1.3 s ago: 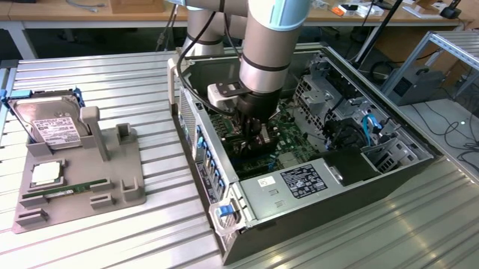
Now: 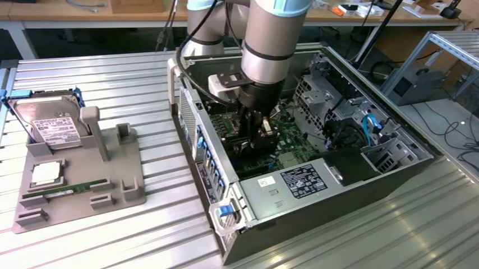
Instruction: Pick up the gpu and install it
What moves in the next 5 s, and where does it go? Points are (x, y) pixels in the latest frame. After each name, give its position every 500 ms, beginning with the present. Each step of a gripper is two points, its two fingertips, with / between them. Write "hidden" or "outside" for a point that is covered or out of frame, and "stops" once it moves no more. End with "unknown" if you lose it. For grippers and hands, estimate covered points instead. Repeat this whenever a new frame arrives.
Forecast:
gripper: (243, 136)/(250, 151) (244, 125)/(251, 138) (246, 127)/(248, 130) (256, 129)/(257, 130) (273, 128)/(274, 129) (279, 127)/(279, 128) (261, 134)/(262, 134) (247, 138)/(248, 139) (241, 140)/(241, 141) (236, 140)/(237, 141) (235, 140)/(235, 140)

